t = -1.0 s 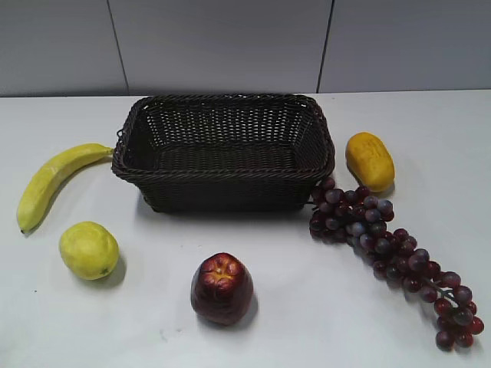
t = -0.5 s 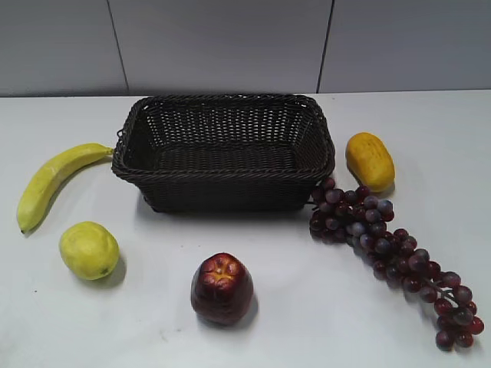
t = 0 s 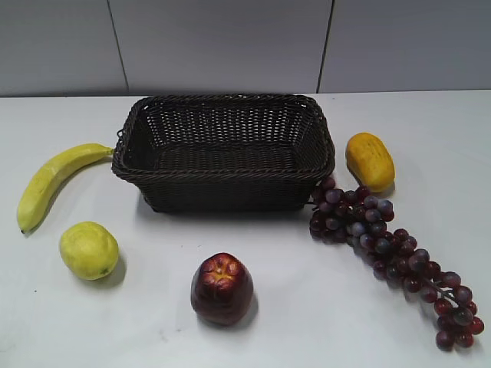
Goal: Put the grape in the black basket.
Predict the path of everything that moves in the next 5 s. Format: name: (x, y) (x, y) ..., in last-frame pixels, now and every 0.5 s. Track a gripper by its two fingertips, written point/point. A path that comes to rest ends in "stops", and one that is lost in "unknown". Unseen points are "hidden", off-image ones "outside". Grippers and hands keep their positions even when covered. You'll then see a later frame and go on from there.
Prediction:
bunch of purple grapes: (394, 256) (394, 256) (394, 256) (394, 256) (394, 256) (395, 257) (401, 246) (400, 150) (371, 18) (277, 48) (247, 130)
robot's right gripper: outside outside outside (407, 200)/(455, 195) (352, 221)/(392, 213) (339, 234)/(364, 228) (349, 228)/(366, 223) (372, 110)/(390, 104) outside (244, 26)/(259, 21) (230, 129)/(250, 121)

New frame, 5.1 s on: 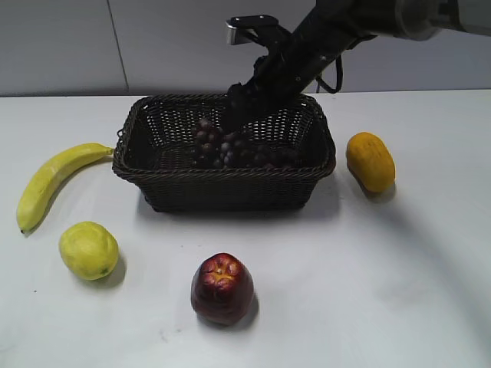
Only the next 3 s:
robot's right gripper: (226, 129)/(253, 118) (300, 27)/(336, 22) outside outside outside stops

